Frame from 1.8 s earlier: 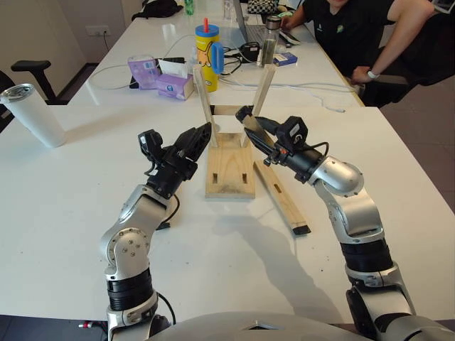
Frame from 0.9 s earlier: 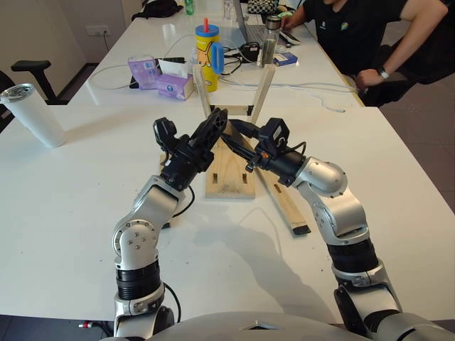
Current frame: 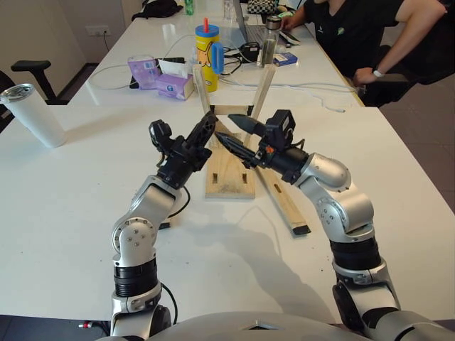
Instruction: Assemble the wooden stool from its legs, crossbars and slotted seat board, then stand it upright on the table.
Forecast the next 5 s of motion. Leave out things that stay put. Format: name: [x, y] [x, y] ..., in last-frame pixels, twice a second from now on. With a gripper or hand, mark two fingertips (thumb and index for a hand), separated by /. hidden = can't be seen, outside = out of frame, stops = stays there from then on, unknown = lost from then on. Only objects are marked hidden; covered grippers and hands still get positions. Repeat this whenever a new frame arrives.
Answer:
short wooden crossbar: [227, 138] [171, 146] [161, 154] [152, 161] [145, 168] [145, 165] [144, 164] [169, 172] [194, 180] stops
left gripper: [211, 112]/[215, 115] [151, 120]/[157, 124] [143, 130]/[148, 134] [135, 140]/[140, 144] [131, 148]/[136, 151] [127, 162]/[144, 161] [122, 104]/[140, 105] [139, 119]/[155, 119] [153, 145]/[168, 144] [146, 134]/[160, 133] [154, 169]/[169, 168]
right gripper: [215, 132]/[228, 116] [286, 119]/[305, 115] [281, 132]/[300, 128] [276, 145]/[294, 140] [273, 153]/[290, 150] [272, 151]/[290, 147] [272, 149]/[289, 144] stops
hand on the left: [288, 28]/[281, 26] [289, 28]/[283, 27] [289, 28]/[282, 27] [288, 28]/[282, 27] [288, 28]/[282, 27] [289, 28]/[282, 27] [288, 28]/[282, 27] [287, 28]/[280, 27] [287, 28]/[280, 26] [288, 27]/[281, 25] [288, 22]/[280, 16]

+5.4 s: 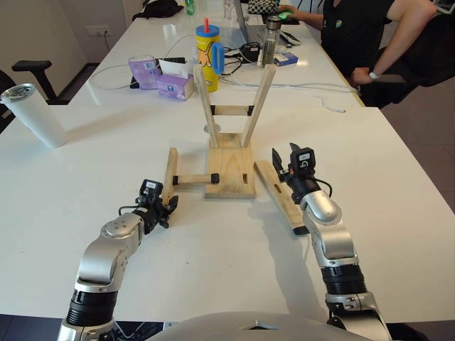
short wooden crossbar: [196, 179] [200, 182] [203, 127] [225, 104] [242, 110] [249, 107] [256, 104] [257, 113] [256, 125] [257, 137] [258, 143]
slotted wooden leg: [169, 186] [172, 182] [182, 141] [210, 123] [228, 126] [237, 122] [245, 118] [260, 123] [276, 131] [288, 137] [291, 138]
wooden seat board with two fitted legs and crossbar: [231, 146] [231, 146] [231, 146] [231, 146] [231, 146] [231, 146] [231, 146] [233, 146] [236, 146] [242, 143] [249, 139]
left gripper: [160, 196]/[176, 196] [161, 191]/[173, 192] [174, 157]/[182, 156] [198, 144]/[205, 142] [211, 147]/[220, 146] [216, 144]/[225, 144] [221, 141]/[231, 142] [206, 142]/[215, 142] [187, 144]/[194, 142] [176, 146]/[182, 144] [178, 147]/[184, 145]
right gripper: [273, 148]/[290, 143] [271, 146]/[289, 140] [259, 122]/[269, 117] [249, 93]/[251, 89] [247, 79]/[250, 75] [249, 73]/[256, 70] [251, 66]/[261, 64] [265, 80]/[276, 79] [282, 98]/[294, 99] [292, 112]/[306, 115] [294, 107]/[310, 109]

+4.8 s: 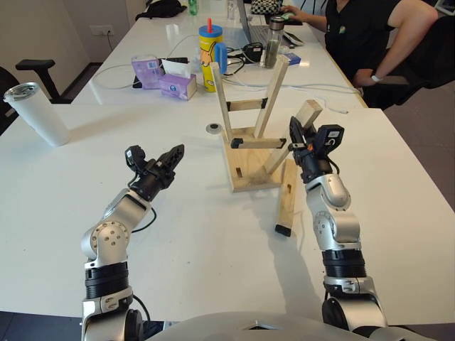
slotted wooden leg: [288, 197] [287, 197] [287, 197] [286, 197] [285, 197] [293, 197] [304, 185] [316, 169] [328, 113] [340, 46] [266, 18]
left gripper: [177, 147]/[183, 145] [178, 148]/[186, 146] [178, 146]/[185, 144] [178, 146]/[185, 144] [178, 146]/[186, 143] [179, 144]/[186, 142] [180, 143]/[186, 141] [180, 142]/[187, 139] [180, 126]/[187, 123] [180, 107]/[187, 104] [185, 41]/[196, 36]
right gripper: [292, 117]/[308, 119] [296, 93]/[314, 94] [371, 60]/[390, 65] [291, 174]/[293, 166] [277, 174]/[280, 166] [282, 172]/[294, 165] [296, 160]/[309, 154] [311, 145]/[325, 141] [327, 83]/[347, 79] [344, 10]/[371, 6] [256, 0]/[284, 0]

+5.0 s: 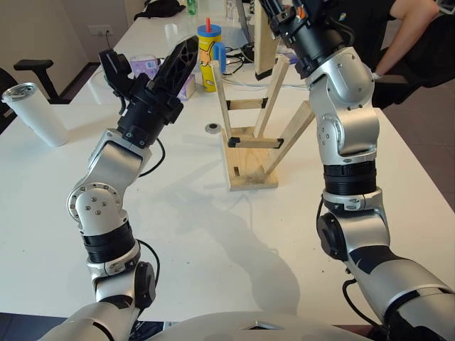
short wooden crossbar: [255, 143] [255, 143] [255, 143] [255, 143] [255, 143] [255, 143] [255, 143] [253, 143] [243, 145] [234, 147] [229, 148]
slotted wooden leg: [289, 138] [289, 138] [289, 138] [289, 138] [289, 138] [289, 138] [289, 138] [288, 139] [279, 142] [270, 146] [266, 148]
slotted wooden leg: [266, 18] [248, 25] [234, 36] [226, 49] [216, 63] [210, 75] [210, 80] [200, 88] [199, 110] [197, 133] [190, 141]
left gripper: [185, 41]/[196, 36] [191, 23]/[203, 18] [197, 21]/[213, 17] [195, 25]/[219, 22] [187, 28]/[223, 23] [185, 36]/[227, 29] [190, 34]/[214, 31] [185, 41]/[200, 42] [178, 72]/[191, 70] [171, 103]/[183, 98] [162, 115]/[175, 108]
right gripper: [256, 0]/[284, 0] [227, 0]/[259, 0] [210, 13]/[239, 0] [205, 34]/[231, 7] [199, 58]/[221, 27] [196, 77]/[216, 45] [192, 78]/[211, 45] [193, 89]/[211, 57] [222, 115]/[237, 89] [251, 141]/[262, 121] [263, 151]/[273, 134]
hand on the left: outside outside outside [287, 17]/[279, 9] [287, 18]/[279, 9] [287, 18]/[279, 9] [287, 18]/[279, 9] [288, 19]/[280, 11] [291, 24]/[282, 18] [294, 29]/[285, 25] [293, 33]/[285, 30]

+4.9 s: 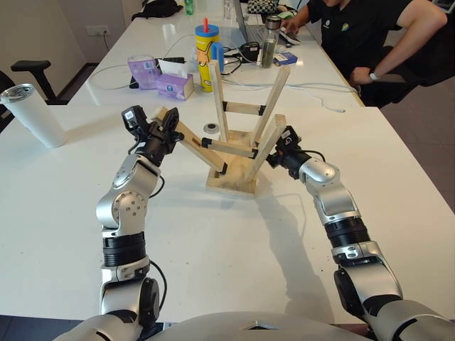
short wooden crossbar: [230, 148] [229, 148] [229, 148] [229, 148] [230, 148] [225, 146] [221, 143] [218, 143] [219, 142] stops
slotted wooden leg: [266, 148] [265, 149] [265, 149] [265, 149] [266, 148] [260, 150] [254, 151] [250, 153] stops
slotted wooden leg: [191, 141] [187, 141] [184, 142] [185, 144] [186, 144] [187, 141] [190, 136] [191, 133] [193, 133] [194, 131] [199, 131]
left gripper: [163, 114]/[176, 108] [161, 116]/[173, 110] [160, 117]/[172, 112] [162, 117]/[172, 114] [165, 117]/[175, 114] [170, 114]/[180, 111] [177, 106]/[187, 106] [181, 102]/[190, 103] [184, 102]/[193, 103] [187, 102]/[195, 103] [196, 102]/[205, 104]
right gripper: [262, 151]/[272, 134] [263, 149]/[274, 134] [264, 148]/[275, 133] [265, 147]/[276, 133] [266, 147]/[277, 133] [256, 134]/[273, 119] [266, 111]/[287, 96] [259, 108]/[277, 94] [233, 135]/[252, 115] [237, 134]/[247, 120] [237, 140]/[247, 124]

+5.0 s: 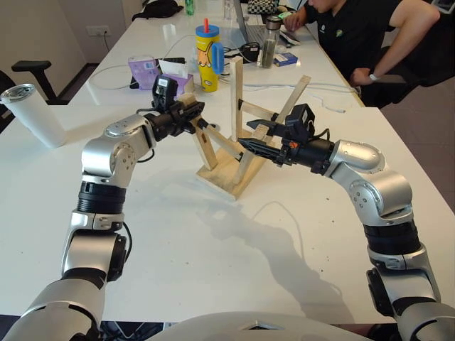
slotted wooden leg: [199, 131] [199, 132] [199, 132] [199, 133] [200, 134] [200, 134] [200, 134] [198, 135] [194, 139] stops
left gripper: [196, 102]/[205, 104] [188, 99]/[204, 107] [178, 95]/[204, 111] [167, 91]/[203, 116] [165, 95]/[203, 121] [162, 102]/[203, 121] [161, 101]/[203, 121] [158, 93]/[202, 116] [155, 75]/[203, 99] [156, 68]/[211, 79] [188, 76]/[237, 91]

